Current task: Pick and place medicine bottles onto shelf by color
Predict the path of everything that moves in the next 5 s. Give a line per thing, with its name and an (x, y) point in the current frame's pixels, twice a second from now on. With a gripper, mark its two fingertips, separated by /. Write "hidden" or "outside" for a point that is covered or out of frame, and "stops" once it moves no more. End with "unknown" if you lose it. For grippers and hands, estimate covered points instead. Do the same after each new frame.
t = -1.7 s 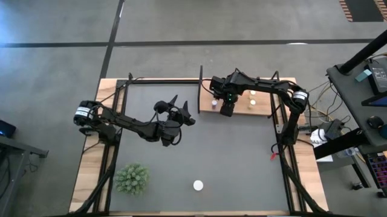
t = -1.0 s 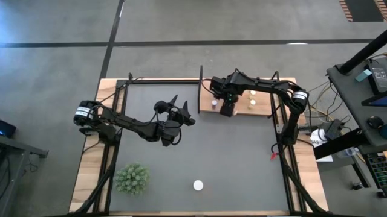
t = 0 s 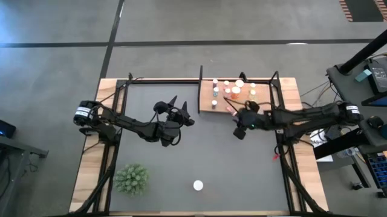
small pink bottle with white cap: (231, 111) (231, 111) (231, 111) (231, 111) (231, 111) (231, 111) (231, 111) (230, 111) (230, 111) (230, 111) (222, 115)
robot's right gripper: (233, 119)/(235, 115) (232, 119)/(234, 116) (232, 121)/(235, 116) (237, 120)/(242, 113) (237, 118)/(242, 112) (235, 119)/(241, 113) (231, 117)/(238, 111) (230, 118)/(235, 113) (230, 116)/(234, 112) (230, 115)/(233, 112) (226, 116)/(229, 113)

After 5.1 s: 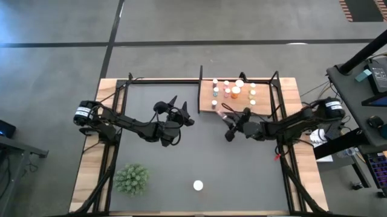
small pink bottle with white cap: (221, 115) hidden hidden hidden hidden hidden (233, 143) stops
robot's right gripper: (224, 118)/(226, 114) (237, 122)/(240, 119) (233, 141)/(235, 138) (235, 144)/(237, 141) (233, 145)/(235, 141) (233, 141)/(235, 136) (235, 139)/(236, 132) (236, 138)/(237, 132) (236, 141)/(236, 133) (232, 140)/(233, 133) (233, 136)/(234, 129)

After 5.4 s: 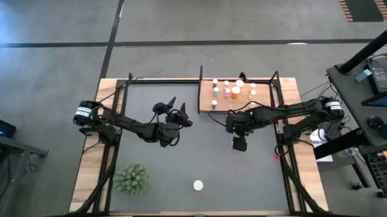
robot's right gripper: (233, 140)/(234, 132) (230, 142)/(233, 131) (231, 142)/(236, 132) (233, 144)/(238, 135) (232, 144)/(236, 136) (233, 144)/(236, 139) (230, 139)/(232, 133) (231, 140)/(234, 133) (231, 144)/(236, 136) (232, 146)/(236, 139) (231, 147)/(235, 140)

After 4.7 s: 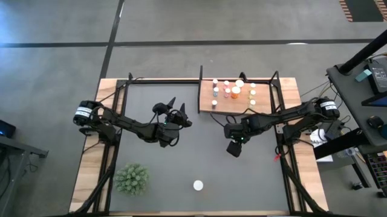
robot's right gripper: (232, 147)/(236, 140) (232, 147)/(236, 141) (232, 147)/(236, 141) (231, 147)/(235, 140) (231, 146)/(235, 140) (232, 145)/(234, 141) (232, 145)/(234, 141) (230, 143)/(232, 139) (223, 117)/(225, 114) (225, 108)/(227, 104) (222, 106)/(225, 103)

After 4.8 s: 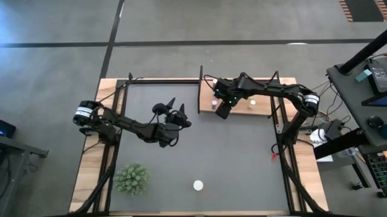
robot's left gripper: (175, 98)/(183, 103) (175, 98)/(182, 104) (175, 98)/(182, 104) (175, 98)/(182, 104) (175, 98)/(182, 104) (175, 98)/(182, 104) (175, 98)/(183, 103) (173, 97)/(181, 102) (156, 92)/(164, 100) (154, 116)/(155, 127) (148, 106)/(152, 114)
robot's right gripper: (223, 107)/(226, 104) (222, 105)/(224, 101) (222, 105)/(224, 101) (222, 104)/(225, 100) (221, 104)/(223, 100) (221, 100)/(224, 96) (221, 116)/(223, 111) (218, 152)/(217, 146) (217, 149)/(218, 144) (216, 148)/(216, 142) (211, 151)/(211, 145)

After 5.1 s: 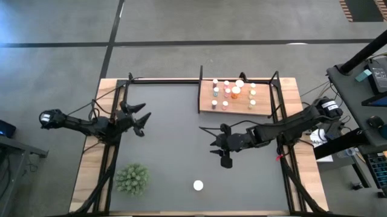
robot's left gripper: (147, 106)/(152, 114) (150, 108)/(155, 116) (152, 109)/(157, 118) (154, 111)/(159, 120) (151, 109)/(156, 117) (140, 101)/(144, 108) (138, 100)/(142, 107) (140, 101)/(145, 109) (143, 103)/(148, 111) (141, 102)/(145, 109) (136, 97)/(140, 104)
robot's right gripper: (210, 151)/(211, 145) (208, 152)/(208, 146) (205, 150)/(205, 141) (201, 139)/(203, 130) (199, 141)/(201, 132) (190, 154)/(192, 146) (190, 159)/(192, 150) (189, 159)/(194, 152) (188, 166)/(192, 158) stops

